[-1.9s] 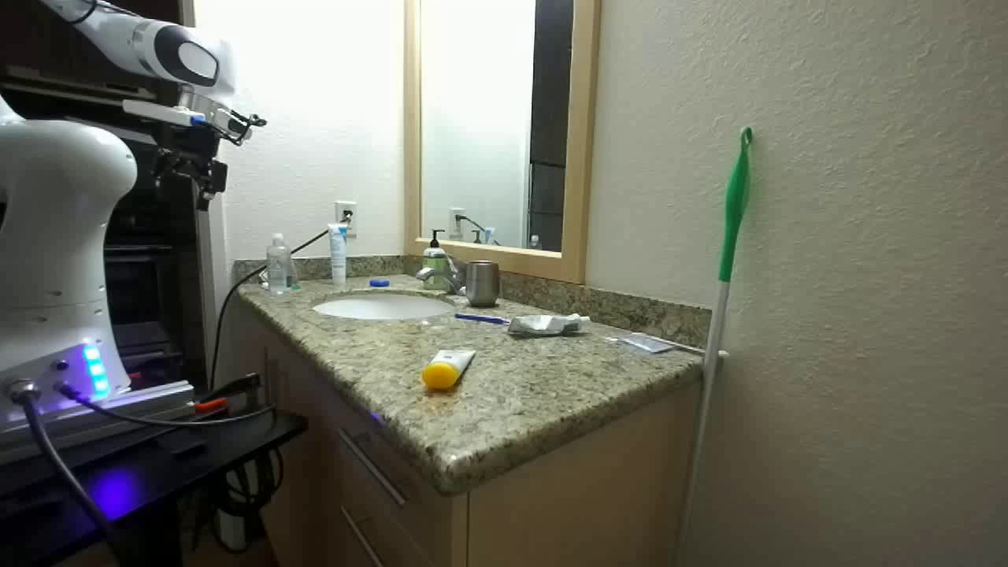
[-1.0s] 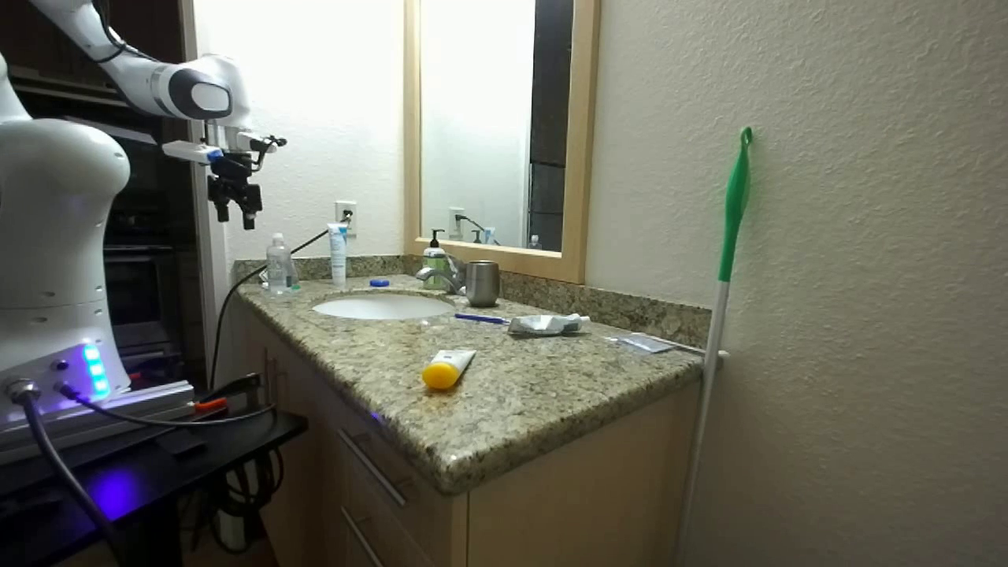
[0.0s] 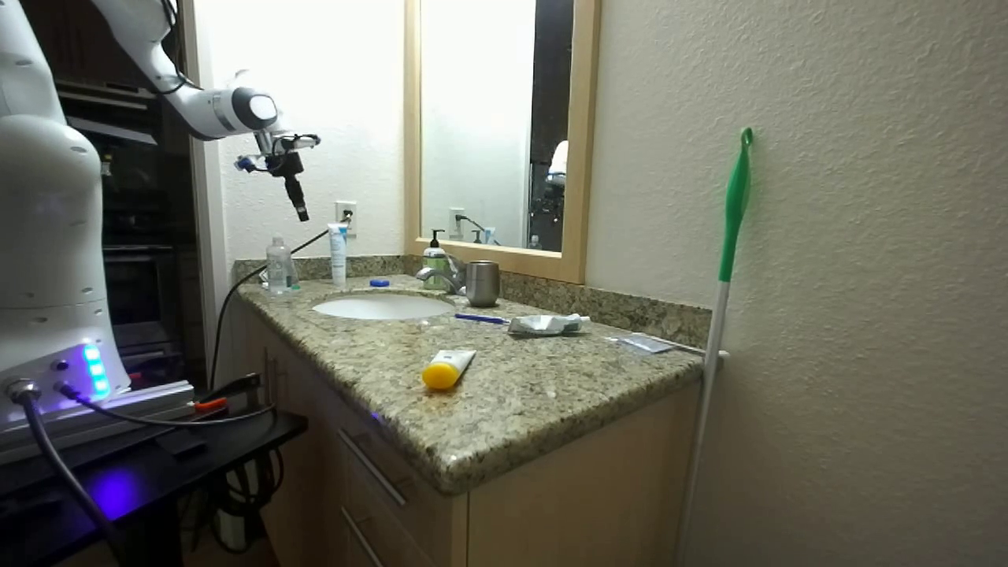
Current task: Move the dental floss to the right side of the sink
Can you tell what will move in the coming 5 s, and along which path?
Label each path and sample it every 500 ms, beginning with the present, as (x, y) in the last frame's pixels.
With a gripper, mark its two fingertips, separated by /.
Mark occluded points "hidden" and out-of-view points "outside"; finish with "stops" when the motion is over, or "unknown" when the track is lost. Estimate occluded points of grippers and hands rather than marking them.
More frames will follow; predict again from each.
gripper: (306, 220)/(303, 214) (315, 220)/(324, 216) (323, 232)/(339, 229) (321, 240)/(341, 237) (342, 240)/(362, 234) (344, 247)/(366, 245) (372, 246)/(396, 246) (375, 245)/(399, 247) (348, 259)/(371, 260) (342, 263)/(366, 265) (366, 256)/(391, 254)

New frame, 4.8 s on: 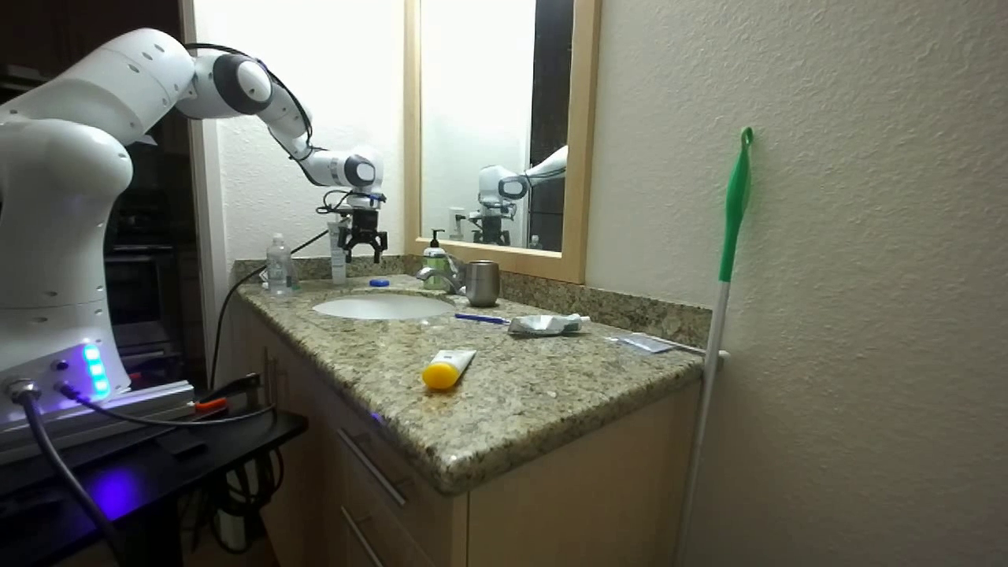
gripper: (349, 264)/(374, 264) (374, 252)/(399, 250) (367, 263)/(393, 263) (364, 265)/(390, 265) (362, 268)/(387, 267) (368, 272)/(394, 271) (367, 274)/(394, 274) (366, 281)/(393, 282) (361, 273)/(387, 274) (360, 275)/(387, 276) (368, 267)/(394, 268)

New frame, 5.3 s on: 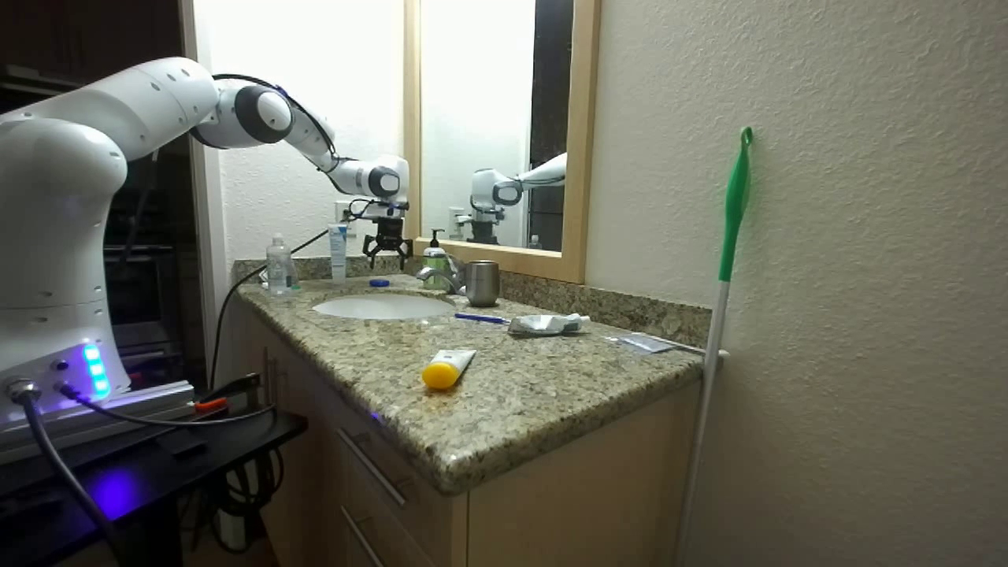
blue dental floss container: (378, 283) (378, 283) (378, 283) (380, 283) (383, 283) (386, 283) (386, 283) (390, 269) (417, 227) (454, 182) (488, 176)
gripper: (373, 270)/(400, 270) (373, 280)/(400, 281) (368, 282)/(395, 283) (369, 285)/(393, 286) (378, 286)/(391, 286) (378, 284)/(397, 284) (381, 285)/(394, 285) (384, 275)/(397, 275) (405, 229)/(419, 229) (450, 183)/(466, 182) (480, 177)/(498, 178)

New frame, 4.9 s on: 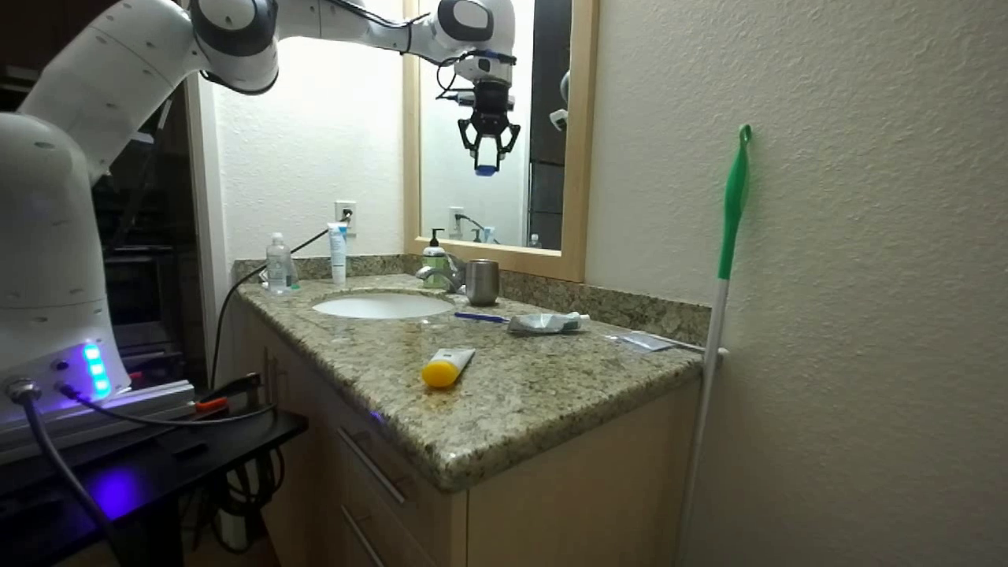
blue dental floss container: (485, 170) (506, 213) (506, 212) (505, 238) (504, 274) (499, 295) (475, 321) (454, 323) (467, 327) (479, 329) (479, 329)
gripper: (478, 173)/(497, 174) (497, 215)/(517, 217) (497, 214)/(517, 214) (505, 232)/(525, 232) (497, 286)/(517, 287) (492, 299)/(514, 301) (464, 327)/(486, 329) (443, 328)/(462, 327) (462, 327)/(483, 324) (467, 328)/(507, 323) (466, 267)/(515, 264)

